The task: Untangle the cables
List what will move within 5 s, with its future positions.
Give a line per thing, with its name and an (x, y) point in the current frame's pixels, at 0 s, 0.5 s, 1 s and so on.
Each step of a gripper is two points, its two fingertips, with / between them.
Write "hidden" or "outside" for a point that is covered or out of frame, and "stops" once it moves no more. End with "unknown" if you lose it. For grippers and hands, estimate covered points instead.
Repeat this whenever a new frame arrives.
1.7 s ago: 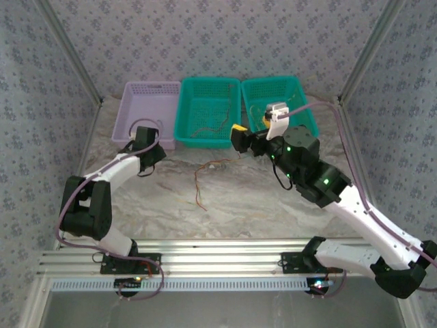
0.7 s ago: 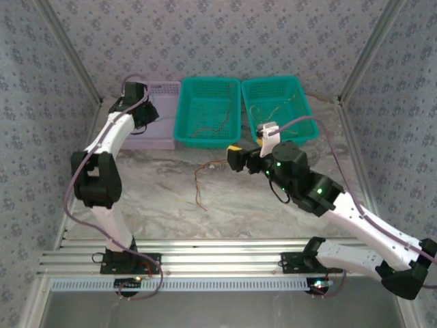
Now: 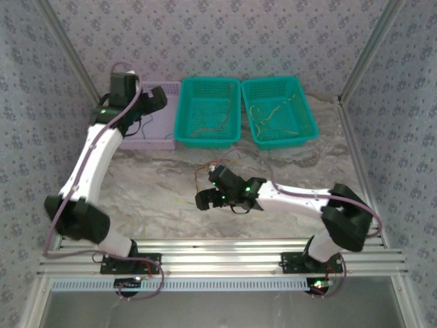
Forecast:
red cable: (207, 176) (207, 176) (207, 176) (207, 176) (206, 174) (206, 173) (206, 173) (210, 172) (228, 162) (252, 146) (298, 135)
yellow-green striped cable: (205, 176) (205, 176) (205, 176) (205, 175) (204, 174) (204, 172) (202, 173) (202, 175) (205, 170) (207, 157) (192, 178)
robot's left gripper: (135, 107)/(159, 97) (121, 143)/(147, 132) (116, 161)/(142, 151) (118, 169)/(143, 159) (148, 175)/(175, 172) (170, 170)/(192, 162) (181, 174)/(191, 170) (187, 172)/(188, 172) (172, 178)/(173, 178) (151, 171)/(151, 171) (132, 175)/(133, 175)
robot's right gripper: (200, 200)/(222, 195) (185, 203)/(203, 200) (190, 205)/(202, 203) (200, 203)/(201, 203) (206, 180)/(206, 180) (203, 188)/(204, 188) (200, 193)/(200, 193) (200, 193)/(201, 193) (248, 154)/(248, 154) (288, 146)/(288, 146) (324, 148)/(324, 148)

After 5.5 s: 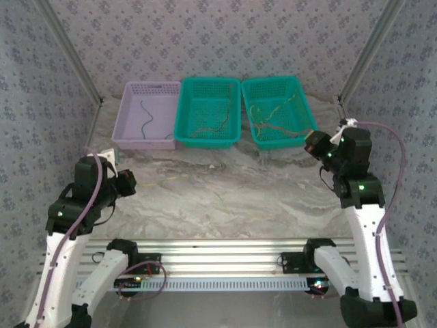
red cable: (281, 129) (221, 114) (201, 97) (208, 118) (210, 113) stops
yellow-green striped cable: (182, 182) (189, 173) (197, 172) (201, 175) (204, 176) (203, 170) (201, 156) (251, 81) (259, 104) (261, 112) (264, 120)
robot's left gripper: (131, 176)/(132, 176) (139, 172)/(140, 172) (149, 171)/(150, 171) (153, 174)/(153, 174) (157, 175)/(157, 175) (157, 174)/(157, 174) (159, 144)/(160, 144) (202, 62)/(202, 62) (234, 70)/(234, 70) (257, 88)/(258, 88) (263, 111)/(264, 111)
robot's right gripper: (310, 135)/(311, 136) (253, 108)/(253, 108) (225, 87)/(226, 87) (222, 108)/(223, 109) (221, 133)/(221, 133) (212, 119)/(225, 120) (228, 85)/(250, 88) (291, 110)/(321, 117) (322, 147)/(350, 156) (319, 168)/(346, 176) (317, 173)/(344, 181)

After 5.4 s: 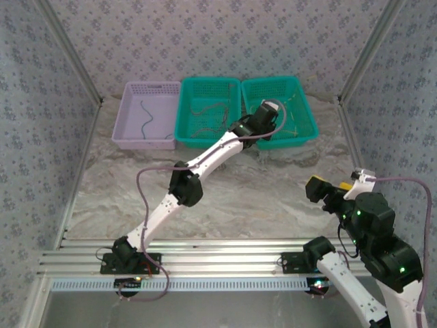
yellow-green striped cable: (266, 126) (267, 129) (261, 129) (259, 130) (257, 129) (257, 129) (257, 129) (269, 123) (273, 123) (271, 124) (262, 128)
robot's left gripper: (264, 124)/(265, 124) (261, 125)/(274, 131) (262, 110)/(284, 119) (264, 91)/(288, 103) (231, 92)/(258, 100) (200, 126)/(223, 122) (229, 128)/(237, 126) (253, 114)/(254, 114) (264, 132)/(265, 132) (259, 131)/(272, 129) (259, 113)/(281, 111)
robot's right gripper: (313, 176)/(339, 184) (312, 177)/(339, 184) (310, 178)/(336, 185) (303, 177)/(329, 184) (288, 183)/(312, 189) (283, 181)/(307, 186) (283, 181)/(307, 187) (285, 183)/(309, 188) stops

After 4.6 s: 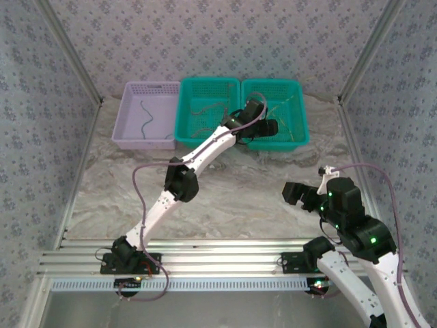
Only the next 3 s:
yellow-green striped cable: (270, 124) (260, 129) (256, 130) stops
robot's left gripper: (257, 131)/(273, 129) (260, 105)/(282, 104) (259, 97)/(283, 99) (221, 75)/(250, 82) (131, 133)/(160, 132) (106, 162)/(131, 152) (107, 170)/(131, 163)
robot's right gripper: (287, 185)/(311, 190) (287, 186)/(312, 191) (289, 185)/(313, 190) (290, 175)/(316, 180) (312, 152)/(335, 167) (314, 158)/(336, 168) (298, 158)/(322, 162)

